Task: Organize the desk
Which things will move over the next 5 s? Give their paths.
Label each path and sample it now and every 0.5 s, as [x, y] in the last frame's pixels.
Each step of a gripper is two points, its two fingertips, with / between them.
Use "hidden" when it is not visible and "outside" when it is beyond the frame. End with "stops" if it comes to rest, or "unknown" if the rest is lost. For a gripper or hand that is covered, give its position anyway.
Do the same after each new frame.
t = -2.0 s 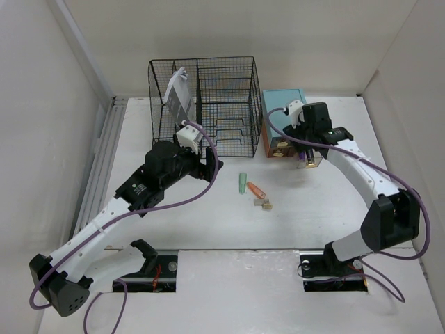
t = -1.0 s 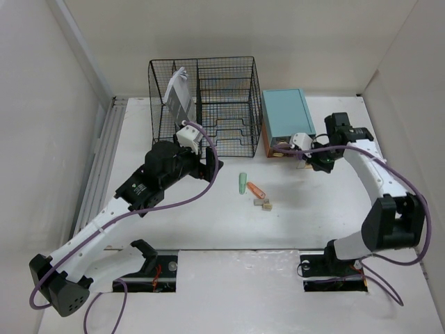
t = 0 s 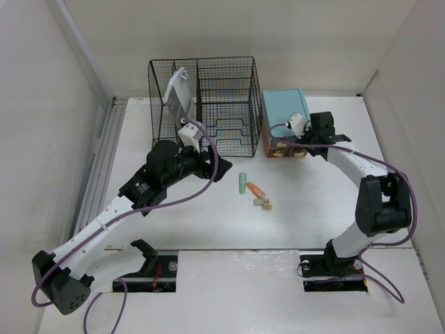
clear drawer with gold knob: [278, 151] [278, 151] [278, 151] [278, 151] [278, 151] [278, 151] [278, 151] [279, 153] [280, 159] stops
robot's left gripper: [213, 155]/[232, 164] [263, 173]/[264, 173] [267, 171]/[281, 167] [272, 163]/[285, 158] [276, 158]/[285, 154] [271, 157]/[278, 152] [273, 155]/[276, 152] [274, 159]/[277, 157] [276, 171]/[280, 169] [271, 176]/[284, 172] [277, 167]/[278, 167]
robot's right gripper: [310, 146]/[310, 146] [307, 140]/[323, 124] [318, 128]/[326, 124] [319, 127]/[326, 123] [319, 130]/[327, 125] [319, 130]/[325, 126] [318, 131]/[325, 126] [318, 131]/[324, 126] [319, 131]/[326, 126] [320, 133]/[327, 128] [315, 153]/[330, 136]

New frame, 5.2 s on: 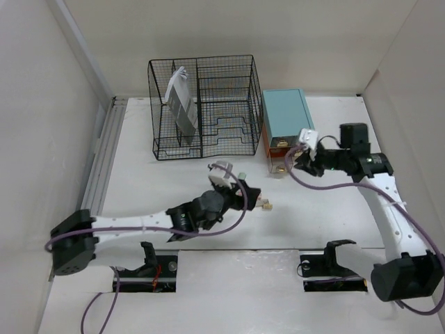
orange highlighter: [251, 195] [250, 195] [249, 195] [249, 195] [251, 183] [262, 166] [277, 154] stops
robot's left gripper: [240, 184]/[259, 188] [202, 197]/[225, 194] [192, 194]/[209, 191] [190, 195]/[207, 192] [193, 197]/[209, 195] [211, 195]/[226, 196] [231, 182]/[246, 185] [233, 178]/[248, 181] [235, 176]/[247, 179] [237, 178]/[244, 180] [236, 179]/[242, 180]
robot's right gripper: [293, 166]/[295, 161] [259, 204]/[258, 189] [249, 200]/[250, 188] [248, 202]/[250, 190] [248, 194]/[249, 190] [272, 157]/[275, 152] [281, 154]/[283, 149] [280, 157]/[284, 150] [277, 156]/[282, 148] [290, 146]/[296, 138] [302, 141]/[308, 133]

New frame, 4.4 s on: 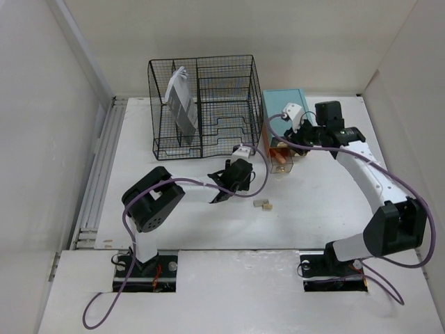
green highlighter: hidden hidden hidden [283, 158] [289, 152] hidden hidden [273, 162] hidden hidden hidden
clear drawer with gold knob: [280, 161] [280, 161] [280, 161] [280, 161] [280, 161] [280, 161] [280, 161] [280, 161] [281, 161] [280, 156] [278, 151]
robot's left gripper: [237, 178]/[246, 180] [235, 178]/[240, 180] [259, 162]/[264, 164] [278, 163]/[283, 166] [289, 148]/[294, 150] [283, 151]/[288, 153] [279, 150]/[281, 151] [276, 154]/[277, 155] [277, 177]/[278, 177] [275, 160]/[285, 165] [272, 159]/[282, 163]
robot's right gripper: [288, 146]/[293, 139] [299, 141]/[305, 134] [307, 139]/[313, 132] [309, 138]/[316, 131] [310, 139]/[316, 132] [311, 140]/[317, 133] [310, 141]/[317, 134] [317, 141]/[317, 141] stops

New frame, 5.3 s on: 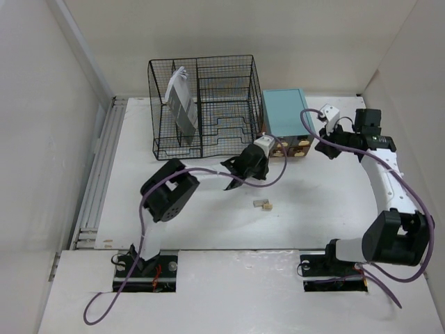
clear drawer with gold knob: [298, 150] [298, 150] [298, 150] [298, 150] [298, 150] [298, 150] [299, 154] [301, 161] stops
robot's left gripper: [267, 170]/[269, 170] [256, 164]/[273, 175] [225, 174]/[244, 186] [225, 176]/[244, 188] [223, 177]/[242, 188] [221, 177]/[240, 188] [218, 179]/[237, 190] [218, 180]/[236, 191] [218, 181]/[237, 191] [225, 184]/[235, 190] [226, 200]/[238, 205]
robot's right gripper: [316, 147]/[316, 147] [298, 167]/[301, 165] [296, 165]/[301, 168] [297, 153]/[302, 157] [294, 149]/[299, 154] [293, 150]/[296, 154] [295, 159]/[298, 162] [297, 172]/[301, 174] [294, 173]/[300, 178] [297, 170]/[299, 170] [265, 180]/[267, 161]

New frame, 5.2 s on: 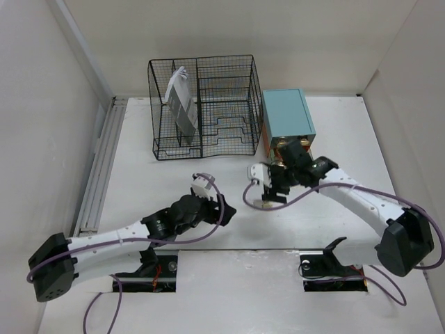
tan eraser: [267, 207] hidden hidden hidden hidden hidden [298, 164] [298, 164] hidden hidden hidden
robot's left gripper: [218, 203]/[235, 209] [212, 202]/[228, 207] [209, 203]/[225, 207] [208, 204]/[224, 208] [216, 206]/[231, 211] [240, 192]/[256, 200] [258, 190]/[269, 200] [264, 198]/[269, 204] [268, 194]/[271, 197] [304, 159]/[307, 161] [304, 159]/[307, 161]
robot's right gripper: [267, 200]/[265, 180] [272, 209]/[268, 193] [268, 208]/[267, 202] [267, 206]/[267, 203] [288, 168]/[289, 165] [303, 155]/[306, 151] [302, 155]/[310, 145] [310, 145]/[319, 136] [317, 140]/[328, 131] [330, 142]/[342, 134] [332, 143]/[345, 135]

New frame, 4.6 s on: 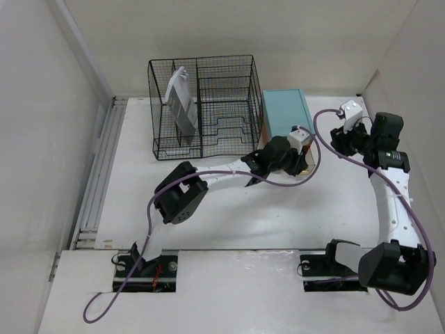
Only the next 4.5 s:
clear drawer with gold knob: [302, 163] [302, 163] [302, 163] [302, 163] [302, 163] [302, 162] [301, 158] [300, 154] [298, 150] [298, 150]
robot's left gripper: [304, 163]/[307, 165] [306, 151]/[309, 154] [305, 149]/[308, 151] [304, 147]/[305, 147] [303, 169]/[304, 170] [270, 179]/[273, 181] [266, 173]/[274, 176] [269, 168]/[276, 171] [272, 169]/[279, 172] [275, 170]/[281, 171]
robot's right gripper: [331, 143]/[344, 135] [333, 143]/[345, 135] [335, 145]/[347, 137] [335, 146]/[347, 138] [325, 168]/[325, 168] [307, 172]/[307, 172] [300, 168]/[300, 168] [300, 157]/[300, 157] [299, 154]/[299, 154] [303, 152]/[303, 152]

